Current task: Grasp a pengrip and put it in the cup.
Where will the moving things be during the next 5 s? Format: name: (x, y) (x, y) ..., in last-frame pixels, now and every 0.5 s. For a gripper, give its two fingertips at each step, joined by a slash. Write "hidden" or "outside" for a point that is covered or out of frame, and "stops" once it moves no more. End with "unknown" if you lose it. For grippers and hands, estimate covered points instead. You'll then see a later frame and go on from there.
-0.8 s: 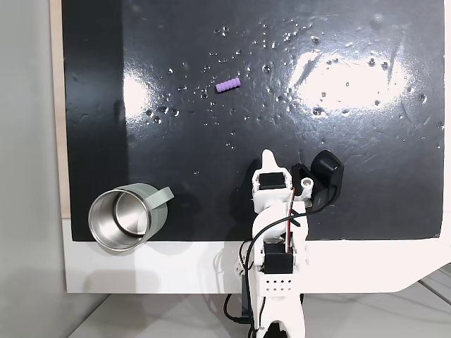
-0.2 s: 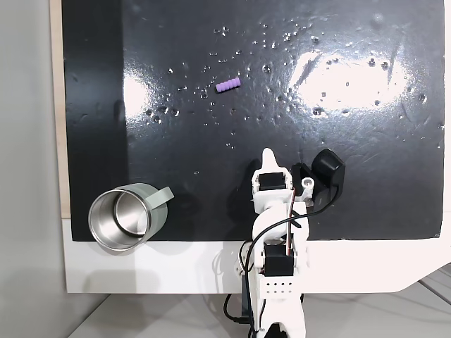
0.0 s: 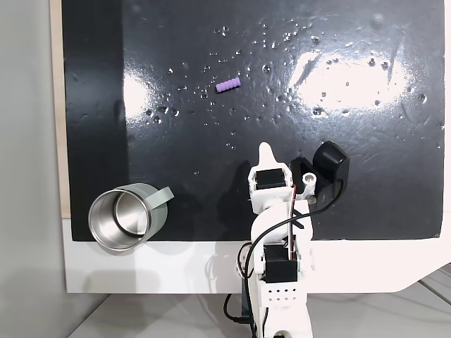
gripper: (269, 142)/(269, 142) (255, 110)/(254, 108) (243, 91)/(241, 70) (237, 99)/(235, 73) (232, 96)/(229, 71) (236, 88)/(233, 72) (233, 84)/(233, 83) (222, 89)/(222, 87) (176, 120)/(175, 119) (135, 167)/(134, 166) (113, 209)/(111, 209)

